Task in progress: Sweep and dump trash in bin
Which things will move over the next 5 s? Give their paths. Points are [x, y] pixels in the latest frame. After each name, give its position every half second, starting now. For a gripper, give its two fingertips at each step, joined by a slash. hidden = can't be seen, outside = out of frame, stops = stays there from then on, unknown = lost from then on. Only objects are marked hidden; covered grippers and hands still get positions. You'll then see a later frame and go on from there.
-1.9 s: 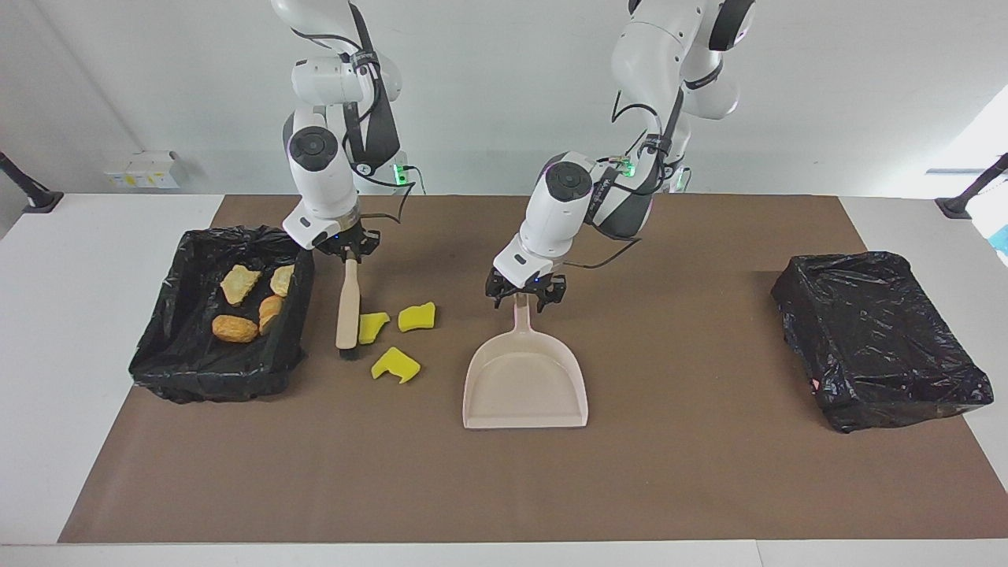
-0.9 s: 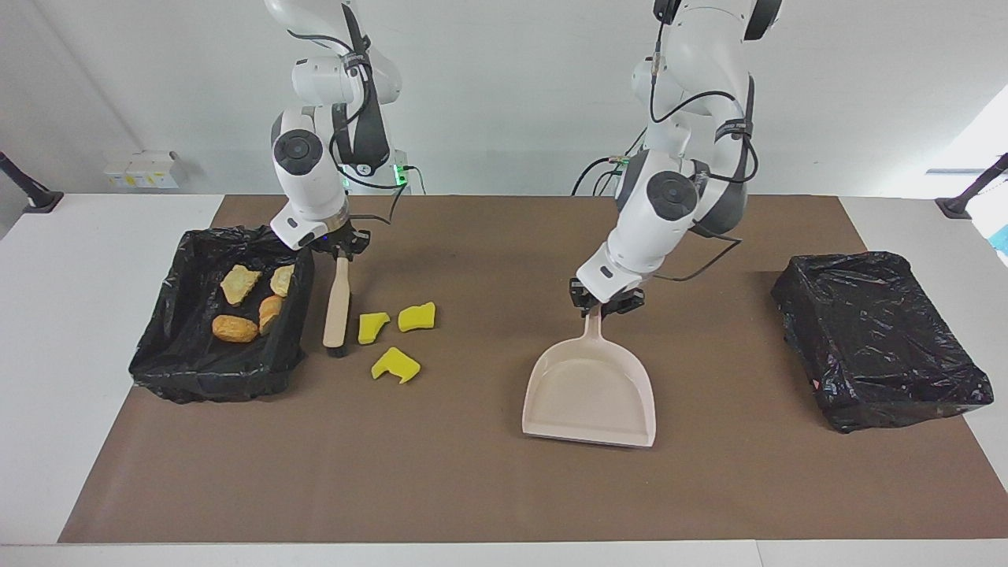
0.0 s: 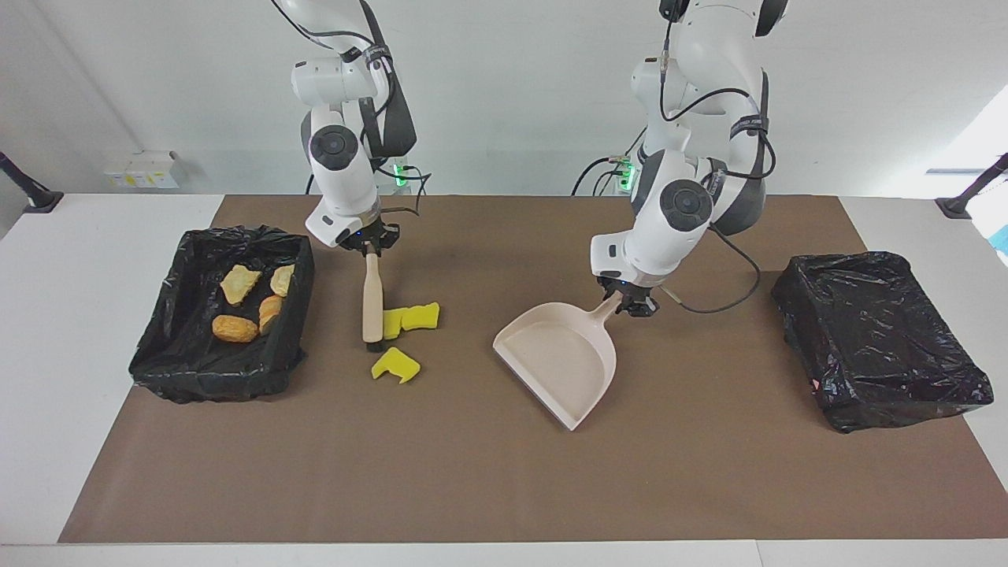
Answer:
beige dustpan: [559, 358] [535, 325] [520, 309] [509, 305] [507, 304] [507, 304] [515, 315] [517, 327] [517, 340] [517, 342] [524, 347]
beige hand brush: [373, 299] [372, 298] [392, 296] [440, 293] [482, 296] [412, 309] [360, 327] [401, 321] [459, 312] [452, 288] [455, 265]
yellow-green sponge piece: [392, 321] [392, 321] [412, 320] [459, 316] [510, 314] [518, 313] [527, 324] [528, 337] [526, 351] [530, 352] [542, 356]
yellow-green sponge piece: [421, 317] [421, 317] [452, 307] [526, 285] [526, 258] stops
yellow-green sponge piece: [395, 365] [395, 365] [400, 365] [412, 363] [414, 362] [414, 362] [414, 362] [449, 349] [491, 333] [501, 327] [514, 330]
robot's left gripper: [608, 300]/[619, 311] [583, 275]/[589, 287] [574, 272]/[580, 283] [564, 272]/[569, 283] [564, 272]/[569, 283] [565, 272]/[570, 283] [572, 278]/[579, 289] [571, 298]/[578, 310] [572, 303]/[579, 315] [572, 304]/[579, 315] [579, 307]/[586, 319]
robot's right gripper: [367, 255]/[378, 254] [366, 251]/[378, 250] [367, 254]/[379, 253] [417, 254]/[427, 251] [475, 250]/[486, 247] [403, 259]/[415, 257] [342, 279]/[355, 278] [379, 287]/[391, 284] [435, 272]/[446, 268] [436, 249]/[448, 245] [442, 220]/[454, 219]

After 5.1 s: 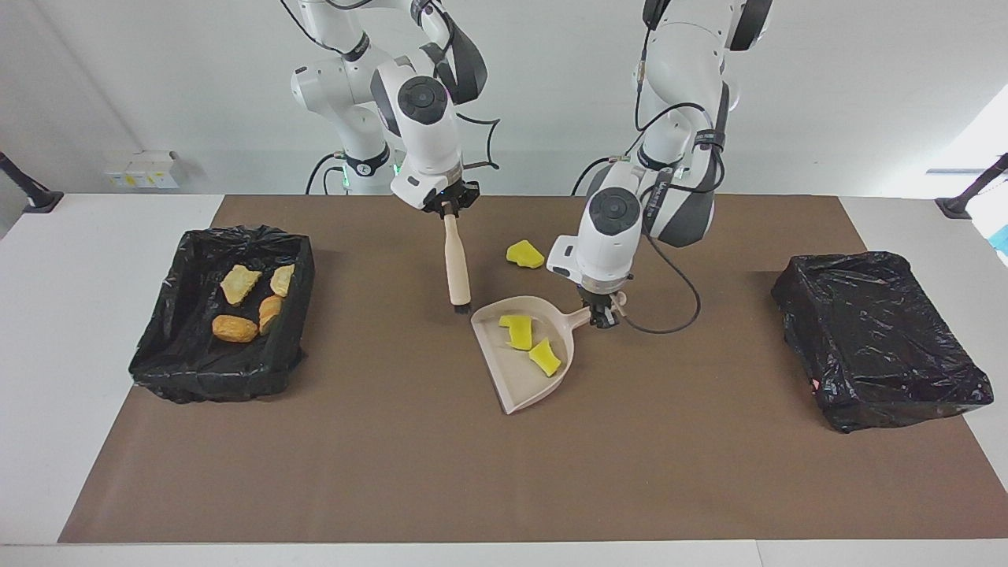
beige dustpan: [526, 348] [614, 359] [633, 336] [619, 314] stops
beige hand brush: [457, 261] [458, 235] [485, 225] [513, 227] [546, 250] [575, 260] [585, 264] [559, 256] [518, 260] [473, 278] [431, 305]
yellow-green sponge piece: [545, 358] [628, 373] [643, 356] [624, 334] [621, 326] [620, 323] [626, 325] stops
yellow-green sponge piece: [524, 254] [524, 254] [524, 254] [524, 254] [560, 271] [584, 280] [594, 287] [561, 279] [516, 281] [473, 298] [444, 327]
yellow-green sponge piece: [517, 331] [605, 340] [630, 320] [614, 298] [616, 293] [615, 290] [614, 294] [610, 299] stops
robot's left gripper: [588, 310]/[594, 322] [685, 335]/[690, 349] [704, 331]/[705, 345] [686, 317]/[686, 330] [685, 305]/[684, 318] [684, 301]/[684, 314] [691, 302]/[691, 315] [696, 302]/[697, 315] [692, 301]/[694, 314] [691, 296]/[695, 309] [683, 288]/[688, 301]
robot's right gripper: [444, 217]/[455, 215] [451, 189]/[462, 189] [494, 184]/[503, 186] [532, 195]/[541, 199] [550, 217]/[560, 217] [578, 218]/[588, 217] [601, 224]/[612, 224] [567, 203]/[578, 204] [527, 203]/[538, 205] [481, 233]/[492, 233] [425, 263]/[436, 262]

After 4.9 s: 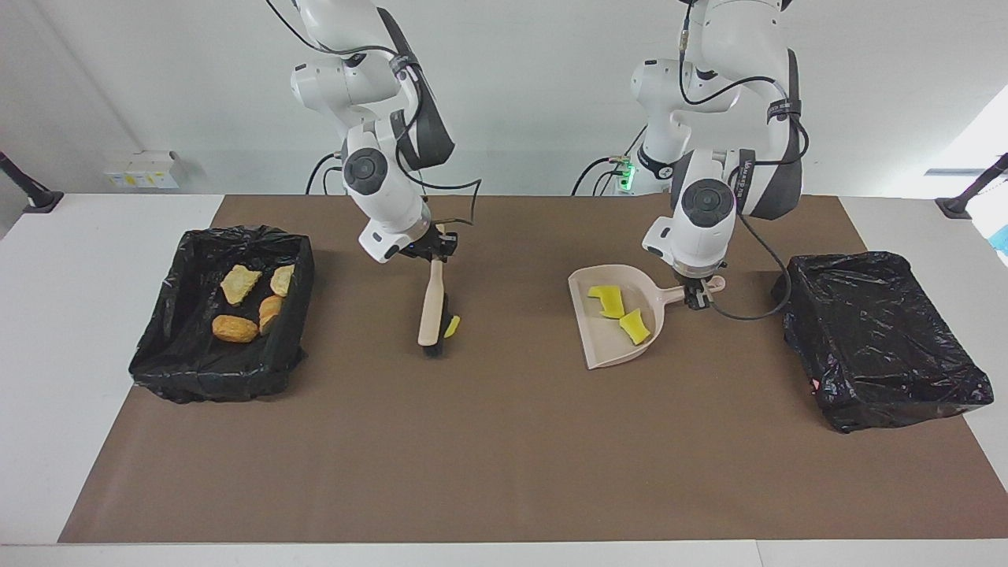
beige hand brush: [432, 304] [430, 309] [501, 303] [556, 284] [535, 280] [469, 291] [466, 300] [514, 296] [507, 296] [462, 301] [431, 305]
yellow-green sponge piece: [446, 326] [433, 332] [509, 328] [560, 308] [537, 299] [468, 311] [456, 318] [497, 317] [511, 326] [499, 337] [499, 337]
yellow-green sponge piece: [606, 301] [603, 298] [592, 298] [591, 298] [576, 297] [553, 299] stops
robot's left gripper: [685, 289]/[689, 302] [680, 285]/[685, 297] [666, 282]/[671, 294] stops
robot's right gripper: [433, 260]/[444, 260] [428, 264]/[439, 263] [496, 263]/[507, 260] [544, 247]/[555, 243] [531, 240]/[541, 238] [451, 248]/[463, 247] [450, 259]/[461, 258] [508, 259]/[519, 257] [501, 250]/[512, 248] [443, 257]/[455, 256] [413, 258]/[424, 257]

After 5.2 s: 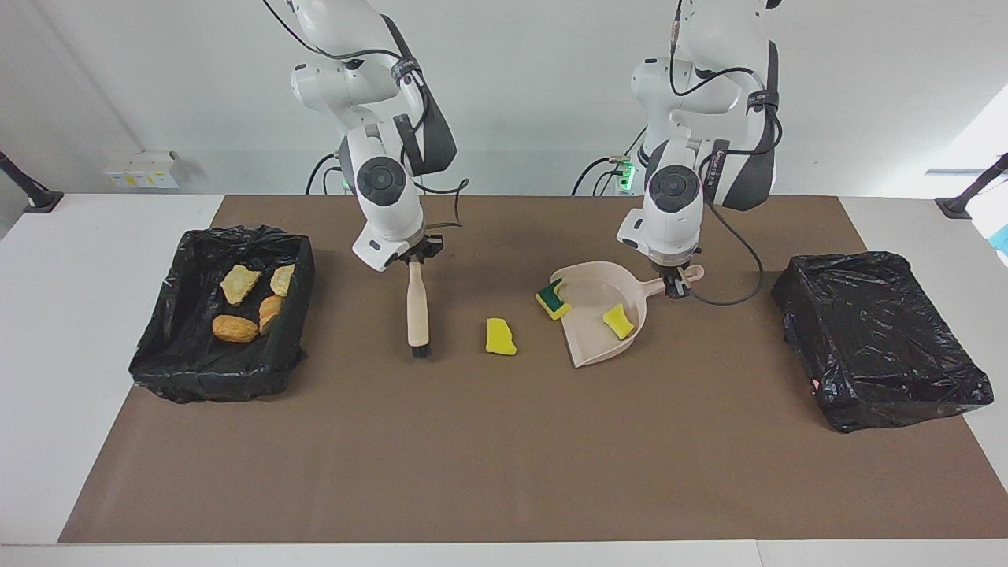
beige hand brush: [417, 307] [447, 310] [507, 303] [554, 294] [560, 283] [528, 276] [510, 261] [537, 233] [541, 230] stops
yellow-green sponge piece: [499, 337] [499, 337] [540, 332] [581, 327] [605, 324] [605, 324] [605, 324] [605, 324] [605, 324] [606, 324] [622, 331]
yellow-green sponge piece: [553, 299] [553, 299] [560, 297] [579, 293] [599, 290] [599, 290] [599, 290] [599, 290] [599, 290] [600, 290] [614, 295]
robot's right gripper: [409, 262]/[420, 261] [434, 271]/[445, 269] [490, 271]/[501, 269] [553, 257]/[564, 255] [566, 244]/[577, 243] [513, 235]/[524, 235] [505, 218]/[516, 218] [529, 198]/[539, 198] [525, 202]/[542, 202] [513, 192]/[550, 194] [474, 199]/[516, 198]

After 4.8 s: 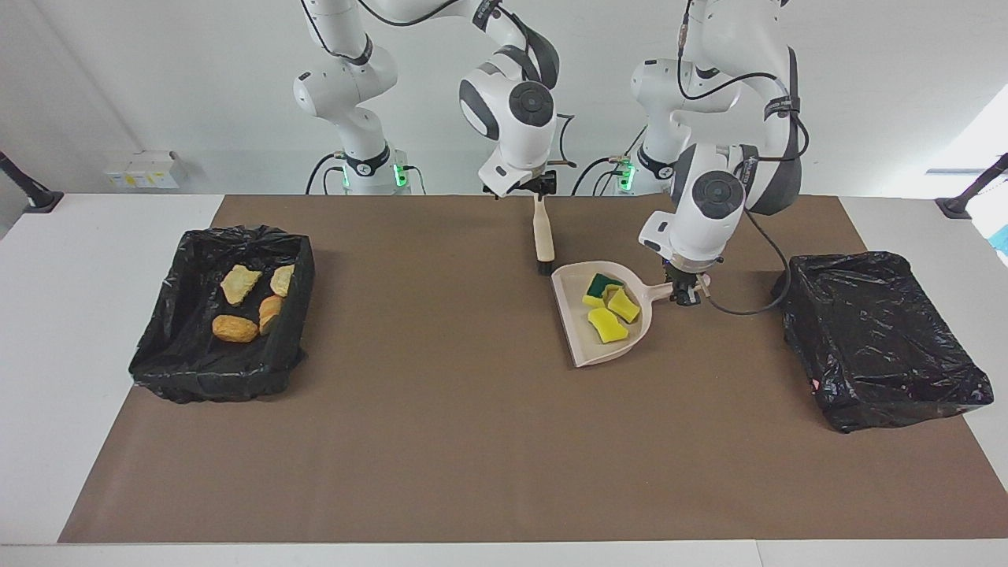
beige dustpan: [608, 310] [639, 324] [707, 330] [817, 309] [907, 293] [972, 287] [984, 301] [986, 297] [990, 289] [1003, 282] [1006, 278]
yellow-green sponge piece: [622, 304] [654, 318] [720, 322] [826, 297] [923, 278] [989, 270] [991, 287] [978, 287] [966, 281] [964, 284] [958, 300]
yellow-green sponge piece: [608, 324] [643, 340] [714, 348] [831, 326] [931, 306] [990, 301] [981, 320] [952, 338] [923, 353] [909, 380] [909, 380]
yellow-green sponge piece: [602, 290] [632, 302] [688, 307] [787, 286] [876, 273] [945, 272] [942, 284] [906, 301] [869, 317] stops
robot's left gripper: [670, 287]/[675, 299] [699, 298]/[706, 311] [757, 300]/[766, 313] [868, 267]/[881, 279] [961, 234]/[977, 245] outside outside outside outside outside outside
robot's right gripper: [499, 197]/[538, 198] [440, 202]/[485, 201] [386, 210]/[435, 205] [352, 211]/[403, 206] [309, 213]/[361, 208] [255, 214]/[310, 215] [228, 206]/[283, 212] [254, 205]/[306, 214] stops

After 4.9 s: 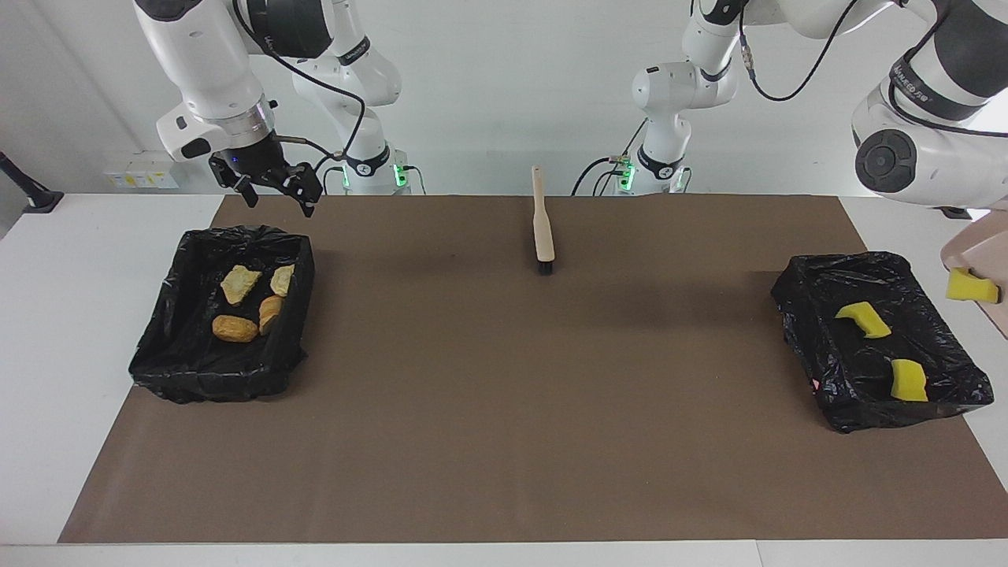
beige dustpan: [1006, 277] [1005, 280] [973, 290] [861, 287] [773, 287] [691, 296] [615, 319] [547, 339] [541, 345] stops
yellow-green sponge piece: [972, 287] [920, 337] [910, 335] stops
robot's left gripper: outside outside outside [951, 234]/[964, 247] [825, 220]/[840, 230] [708, 218]/[723, 224] [584, 244]/[598, 247] [539, 275]/[553, 277] [539, 283]/[552, 286] [537, 283]/[559, 288] [546, 279]/[587, 288]
robot's right gripper: [256, 204]/[308, 213] [256, 204]/[308, 213] [256, 204]/[308, 213] [256, 204]/[308, 213] [256, 204]/[308, 213] [256, 204]/[307, 213] [256, 202]/[307, 212] [247, 202]/[300, 209] [242, 209]/[296, 216] stops

